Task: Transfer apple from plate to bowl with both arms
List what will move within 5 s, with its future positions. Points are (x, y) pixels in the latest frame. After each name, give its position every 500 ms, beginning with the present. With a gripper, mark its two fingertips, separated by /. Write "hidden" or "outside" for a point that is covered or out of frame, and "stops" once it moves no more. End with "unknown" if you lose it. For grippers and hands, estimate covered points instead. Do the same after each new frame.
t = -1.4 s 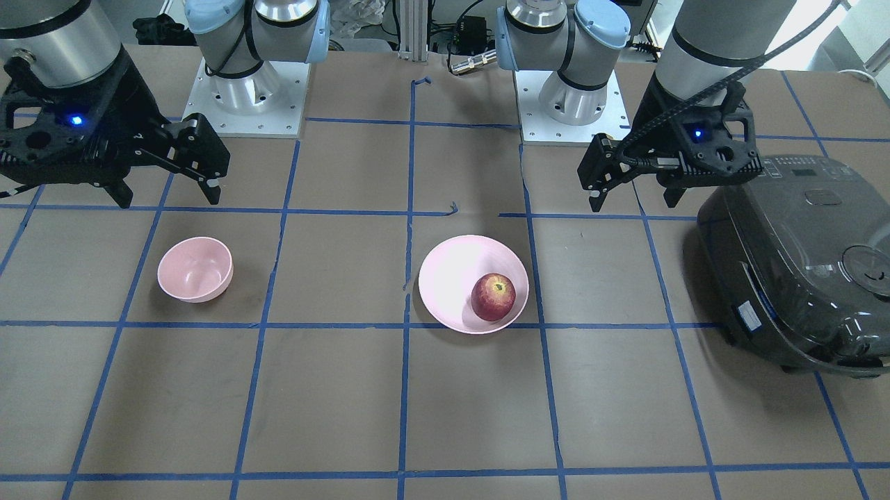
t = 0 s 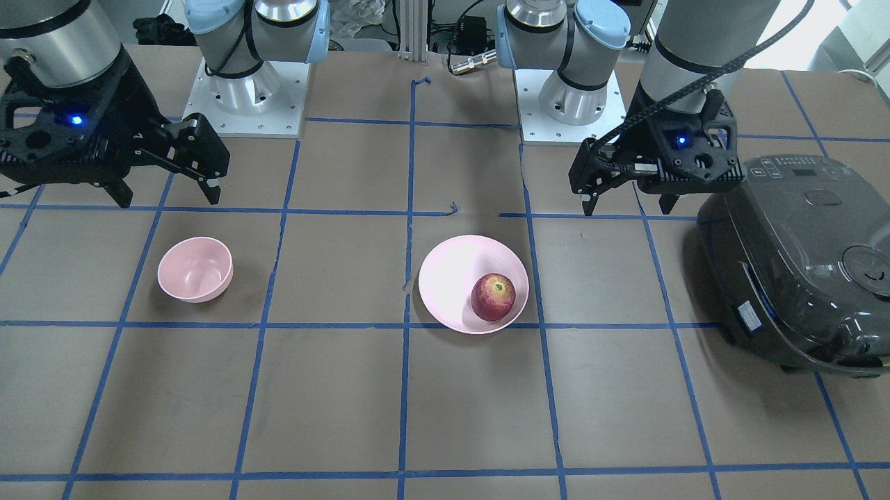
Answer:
red apple: (492, 296) (492, 296) (492, 296) (492, 296) (491, 296) (490, 297) (488, 297) (487, 300) (481, 306) (474, 307) (473, 306)
robot's left gripper: (652, 214)/(584, 216) (625, 242)/(561, 245) (571, 265)/(513, 267) (535, 289)/(485, 293) (519, 292)/(470, 298) (516, 296)/(469, 301) (514, 299)/(467, 304) (508, 303)/(470, 308) (504, 306)/(464, 310) (496, 309)/(454, 313) (497, 305)/(454, 308)
robot's right gripper: (213, 198)/(130, 202) (213, 199)/(130, 203) (213, 198)/(131, 202) (214, 198)/(132, 202) (214, 198)/(132, 202) (214, 198)/(132, 202) (215, 198)/(132, 202) (216, 198)/(133, 202) (216, 198)/(134, 202) (215, 199)/(133, 203) (228, 211)/(153, 216)

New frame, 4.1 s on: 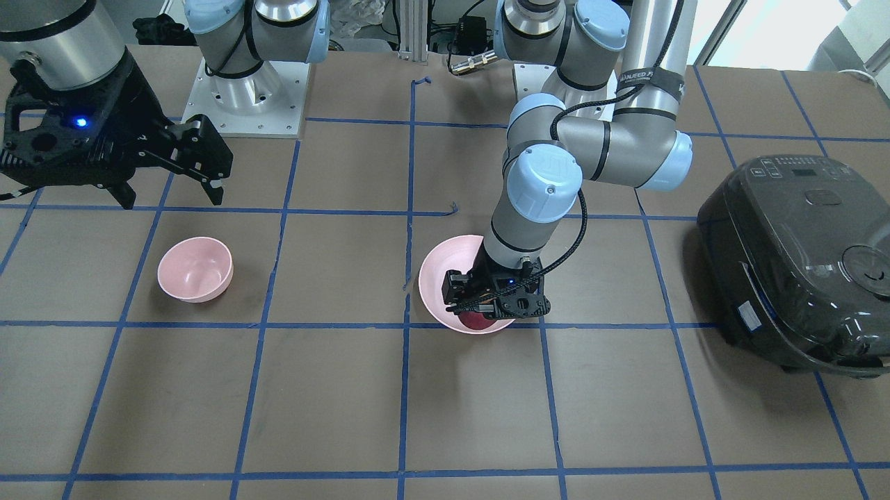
red apple: (477, 308) (473, 307) (474, 306) (475, 305) (476, 304) (476, 304) (476, 304) (476, 304) (450, 298) (419, 290) (389, 283)
small pink bowl: (195, 269) (195, 269) (195, 269) (195, 269) (193, 267) (193, 263) (259, 275) (318, 275) (329, 274) stops
robot's left gripper: (501, 308)/(460, 312) (496, 309)/(453, 313) (498, 304)/(455, 307) (500, 305)/(457, 308) (500, 305)/(457, 308) (501, 304)/(458, 307) (501, 304)/(458, 307) (501, 304)/(458, 308) (501, 304)/(458, 308) (473, 299)/(430, 305) (411, 282)/(367, 291)
robot's right gripper: (216, 199)/(134, 203) (215, 199)/(133, 203) (236, 222)/(166, 228) (248, 257)/(199, 258) (251, 262)/(222, 262) (232, 268)/(229, 268) (301, 270)/(298, 271) (359, 261)/(356, 262) (368, 266)/(325, 277) (298, 250)/(230, 257) (229, 160)/(152, 158)

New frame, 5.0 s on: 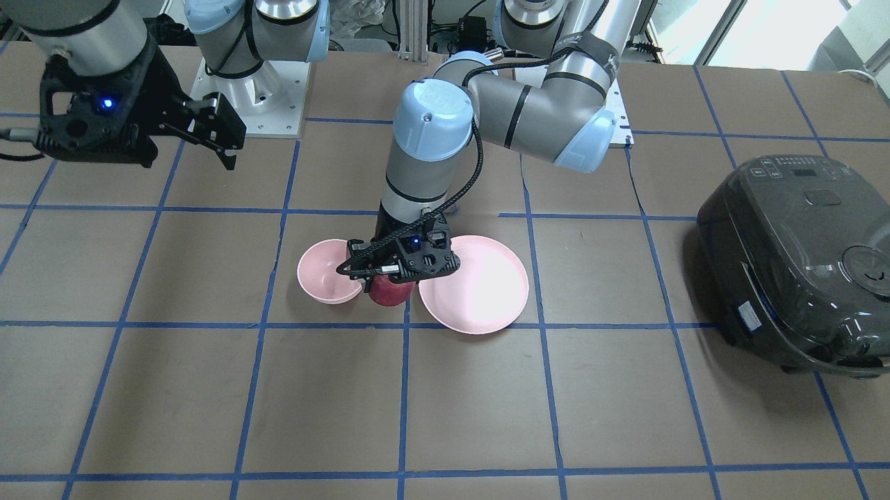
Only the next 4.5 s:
red apple: (391, 283) (363, 276) (335, 268) (329, 270) stops
robot's left gripper: (415, 283)/(371, 292) (362, 264)/(320, 276) (350, 264)/(310, 277) (355, 261)/(311, 275) (363, 258)/(313, 272) (457, 276)/(406, 287) (594, 253)/(535, 257) (652, 195)/(585, 197) stops
robot's right gripper: (230, 165)/(153, 163) (223, 145)/(146, 138) (221, 165)/(145, 158) (226, 173)/(150, 167) stops

